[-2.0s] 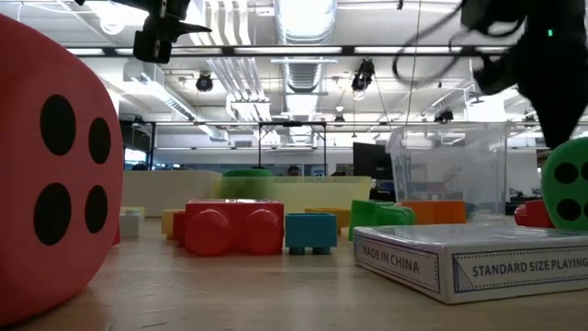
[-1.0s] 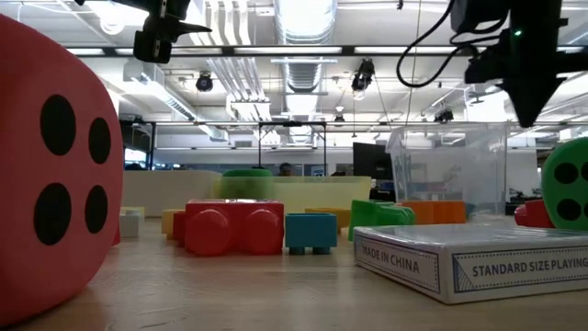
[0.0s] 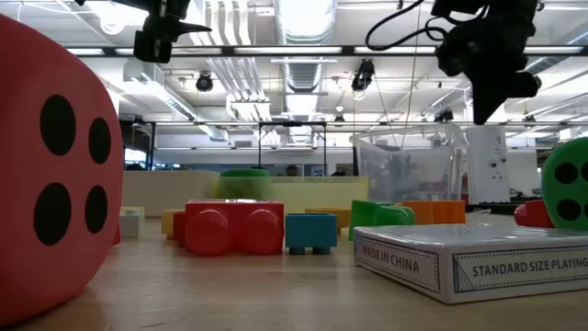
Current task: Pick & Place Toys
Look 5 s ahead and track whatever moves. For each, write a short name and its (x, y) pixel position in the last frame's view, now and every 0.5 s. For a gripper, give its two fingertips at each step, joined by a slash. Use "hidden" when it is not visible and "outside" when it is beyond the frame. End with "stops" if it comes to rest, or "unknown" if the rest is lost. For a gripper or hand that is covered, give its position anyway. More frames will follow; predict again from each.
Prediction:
large green die: (577, 189) (577, 189) (577, 189) (577, 189) (576, 188) (574, 185) (573, 182) (573, 179) (579, 177) (582, 184) (584, 189)
orange building block: (434, 213) (434, 213) (434, 213) (434, 213) (434, 213) (434, 213) (434, 213) (434, 213) (436, 213) (443, 213) (448, 212)
robot's right gripper: (480, 123)/(480, 123) (556, 109)/(554, 112) outside/(574, 153) (585, 185)/(586, 184) outside outside outside/(571, 193) outside/(562, 193) outside/(577, 192) outside/(574, 206) outside

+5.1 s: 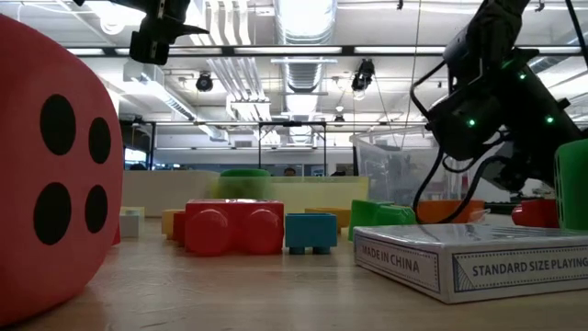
clear plastic bin: (409, 171) (409, 171) (409, 171) (409, 171) (409, 171) (409, 171) (409, 171) (409, 171) (409, 171) (423, 169) (426, 169)
large green die: (584, 189) (584, 189) (580, 189) (574, 190) (569, 190) stops
pale yellow block: hidden hidden hidden hidden (576, 134) (477, 72) (404, 98) (411, 150) (425, 168) (455, 164) (440, 165)
robot's right gripper: outside outside outside outside (579, 125)/(576, 137) (444, 46)/(447, 60) (397, 99)/(403, 102) (404, 150)/(410, 151) (421, 169)/(424, 170) (455, 167)/(458, 170) (424, 156)/(432, 159)

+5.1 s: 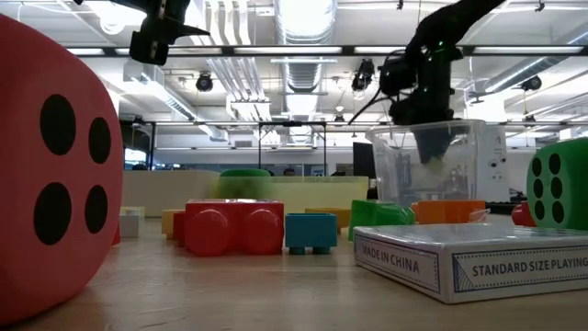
robot's left gripper: (210, 33)/outside (210, 33)/outside (210, 33)/outside (210, 33)/outside (210, 33)/outside (215, 42)/(222, 7) (212, 69)/(214, 28) (248, 47)/outside (323, 52)/outside (251, 37)/outside (218, 50)/(229, 0)
robot's right gripper: (427, 165)/(434, 167) (432, 187)/(439, 188) (435, 192)/(442, 193) (432, 191)/(444, 193) (429, 161)/(441, 165) (441, 81)/(453, 97) (453, 48)/(464, 69) (462, 12)/(468, 43) outside/(473, 28) outside outside/(436, 33)

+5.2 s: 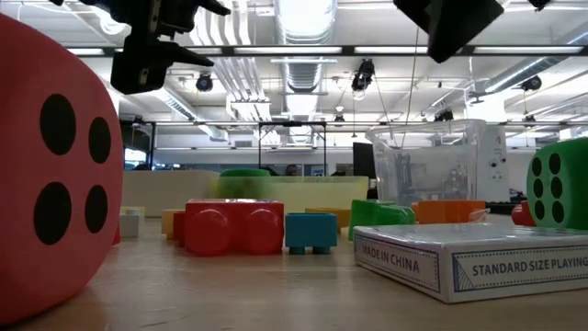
box of playing cards: (478, 260) (478, 260) (478, 260) (478, 260) (478, 260) (478, 260) (480, 259) (431, 130) (361, 36) (336, 30) (334, 28)
robot's left gripper: (212, 63)/(224, 16) (215, 65)/(227, 20) (215, 64)/(228, 18) (216, 64)/(228, 19) (216, 64)/(228, 19) (216, 65)/(228, 20) (215, 65)/(229, 20) (220, 55)/(239, 10) (291, 36)/outside (318, 49)/(333, 11) (328, 24)/(331, 14)
robot's right gripper: (529, 4)/(439, 57) (538, 82)/(443, 113) (543, 105)/(443, 132) (540, 101)/(437, 136) (506, 120)/(427, 142) (573, 274)/(431, 230) (569, 294)/(452, 254) (499, 143)/(429, 150) (355, 27)/(358, 52) (346, 29)/(350, 52) (344, 19)/(348, 46)

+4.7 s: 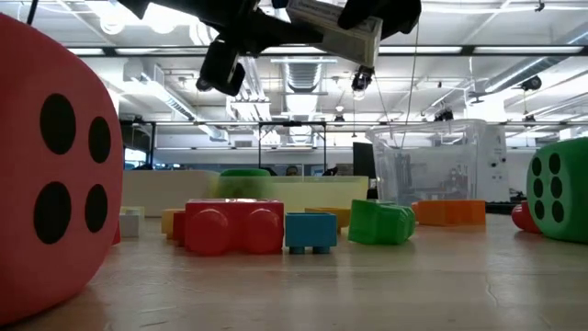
box of playing cards: (334, 29) (334, 28) (246, 51) (201, 102) (195, 146) (190, 166) hidden hidden hidden hidden hidden
robot's left gripper: (324, 36)/(330, 18) (325, 26)/(328, 17) (249, 49)/(253, 42) (197, 111)/(201, 108) (196, 148)/(200, 145) (193, 169)/(198, 167) (187, 177)/(194, 175) (183, 178)/(199, 172) (176, 181)/(199, 173) (175, 181)/(190, 176) (171, 181)/(179, 179)
robot's right gripper: (345, 30)/(349, 52) outside/(341, 29) outside outside outside outside outside outside outside stops

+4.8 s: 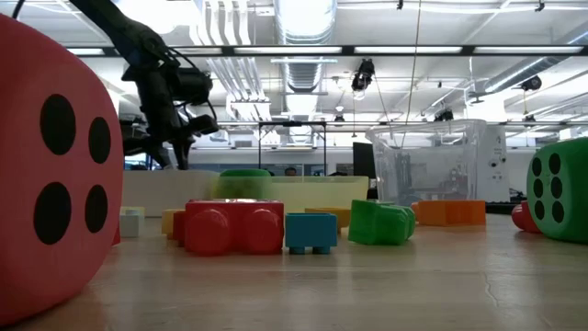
robot's left gripper: (175, 180)/(183, 178) (166, 182)/(177, 180) (159, 184)/(180, 179) (144, 185)/(166, 182) (141, 183)/(163, 181) (140, 141)/(155, 138) (107, 165)/(128, 159) (99, 193)/(118, 190) (97, 205)/(112, 204) (85, 223)/(98, 223) (92, 217)/(101, 217)

